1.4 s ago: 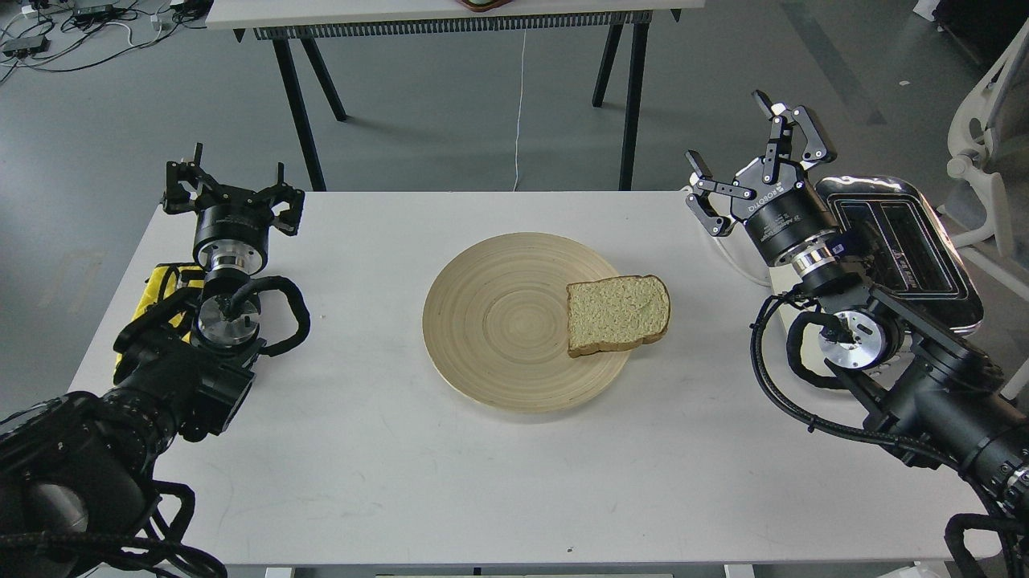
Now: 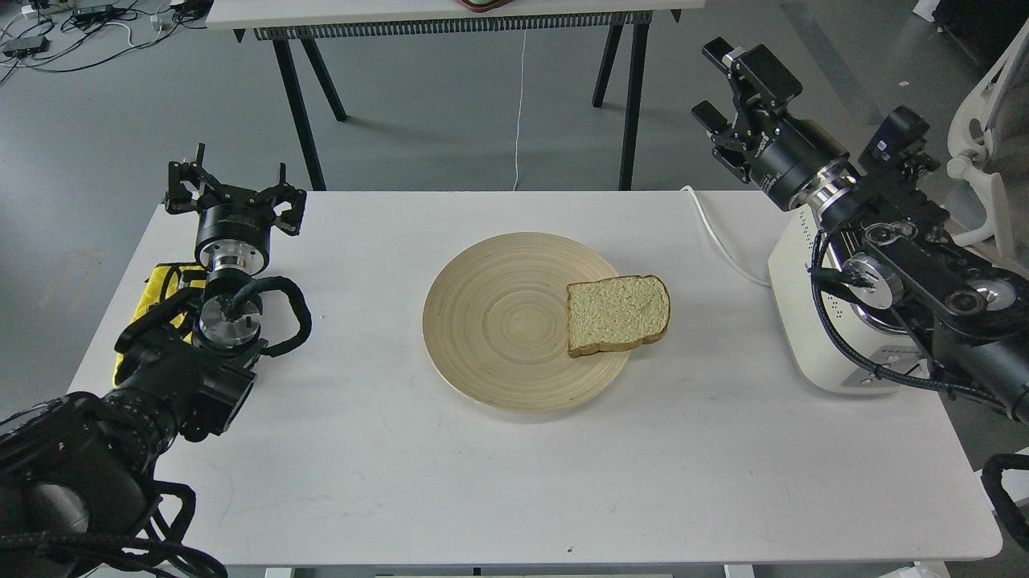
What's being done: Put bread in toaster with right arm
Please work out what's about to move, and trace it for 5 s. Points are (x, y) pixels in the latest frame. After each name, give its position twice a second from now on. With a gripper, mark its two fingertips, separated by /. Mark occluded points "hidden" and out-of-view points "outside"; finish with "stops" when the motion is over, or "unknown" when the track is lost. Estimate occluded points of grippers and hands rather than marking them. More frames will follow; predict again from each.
slice of bread: (617, 315) (617, 315) (617, 315) (617, 315) (617, 315) (615, 315) (615, 288) (636, 218) (796, 106) (962, 120) (980, 195)
robot's right gripper: (701, 53)/(696, 106) (654, 174)/(688, 191) (669, 237)/(702, 259) (661, 276)/(689, 302) (643, 300)/(663, 316) (648, 301)/(657, 309) (652, 297)/(654, 298) (671, 207)/(672, 209) (914, 42)/(915, 43) outside outside

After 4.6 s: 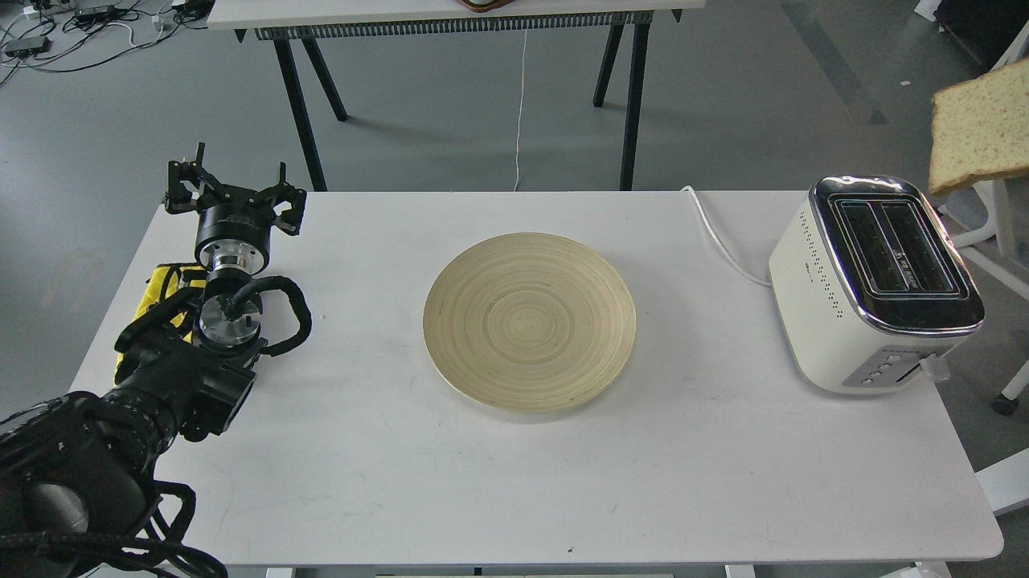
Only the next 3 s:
slice of bread: (1000, 124) (975, 205) (953, 216) (937, 222) (912, 229) (886, 237) (870, 241)
robot's right gripper: outside outside (1003, 194)/(1005, 195) (983, 202)/(985, 203) (950, 217)/(953, 219) (910, 201)/(957, 224) (917, 46)/(902, 112)

